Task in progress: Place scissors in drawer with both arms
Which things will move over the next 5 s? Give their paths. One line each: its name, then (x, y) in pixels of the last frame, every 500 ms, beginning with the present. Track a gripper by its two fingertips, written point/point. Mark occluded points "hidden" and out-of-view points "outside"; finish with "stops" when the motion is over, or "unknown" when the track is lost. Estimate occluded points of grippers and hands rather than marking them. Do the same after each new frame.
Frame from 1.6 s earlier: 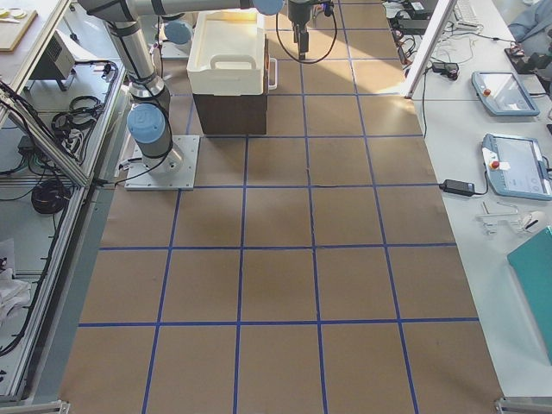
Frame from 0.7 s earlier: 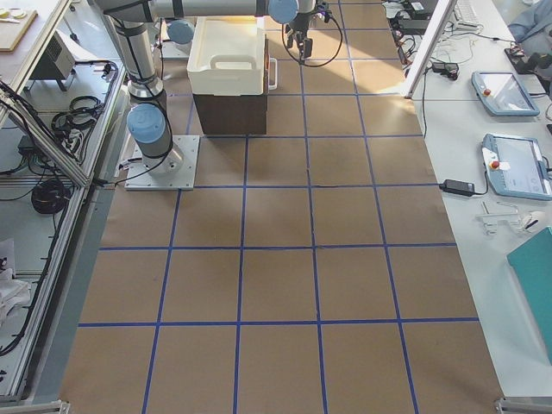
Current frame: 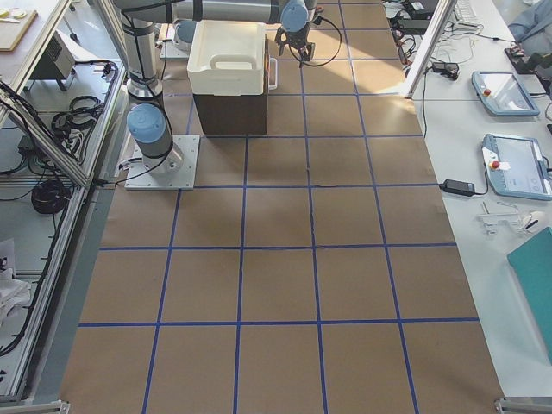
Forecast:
robot's left gripper: outside outside outside (319, 0)/(303, 2) (322, 7)/(306, 8) (321, 12)/(306, 13) (322, 14)/(307, 15) (323, 16)/(308, 17) (322, 16)/(309, 17) (319, 16)/(313, 17) (321, 13)/(315, 14)
robot's right gripper: (280, 57)/(299, 67) (277, 62)/(298, 68) (274, 69)/(295, 73) (274, 72)/(294, 75) (273, 73)/(293, 76) (271, 73)/(291, 77) (271, 76)/(291, 79) (272, 77)/(292, 80) (275, 77)/(294, 80) (277, 77)/(297, 80) (281, 77)/(301, 79)

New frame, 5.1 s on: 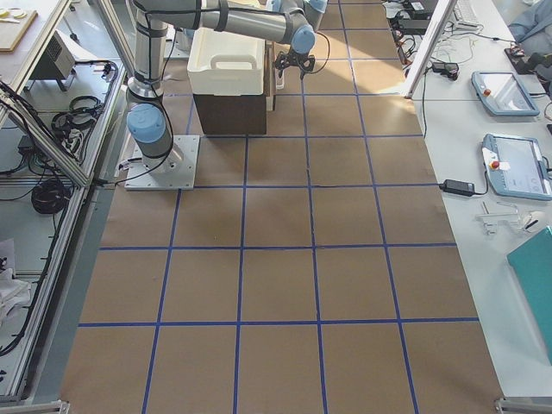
wooden drawer with white handle: (254, 78) (259, 78) (264, 78) (269, 78) (275, 78) (279, 78) (282, 78) (284, 78) stops
robot's left gripper: (321, 13)/(315, 13) (320, 3)/(314, 3) outside outside outside outside outside stops
robot's right gripper: (281, 77)/(301, 79) (285, 79)/(305, 80) (289, 78)/(309, 79) (295, 79)/(315, 79) (301, 79)/(321, 80) (308, 80)/(328, 80) (310, 80)/(330, 80) (312, 80)/(331, 80) stops

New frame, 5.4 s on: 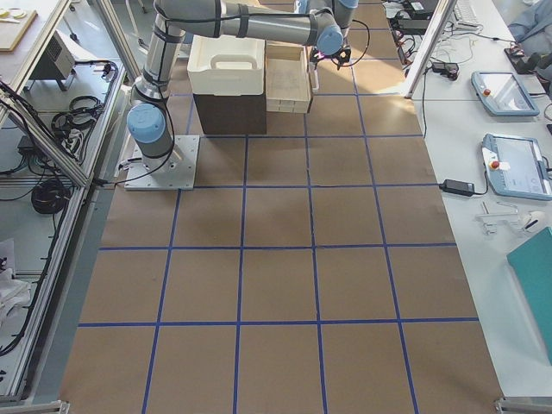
orange-handled scissors: hidden hidden hidden (300, 42) (289, 47) (286, 53) (286, 67) stops
robot's left gripper: (315, 2)/(308, 1) (315, 10)/(308, 10) (310, 21)/(303, 21) (302, 34)/(295, 34) (294, 48)/(286, 47) (291, 57)/(283, 56) (290, 61)/(282, 61) (296, 56)/(277, 55) (308, 28)/(290, 33) outside/(302, 5) outside
robot's right gripper: (316, 70)/(337, 71) (317, 56)/(340, 61) (315, 53)/(337, 64) (311, 49)/(327, 64) (308, 48)/(319, 65) (308, 47)/(316, 64) (307, 47)/(315, 64) (306, 51)/(310, 69) (307, 51)/(309, 69) (307, 46)/(306, 64) (305, 44)/(304, 61)

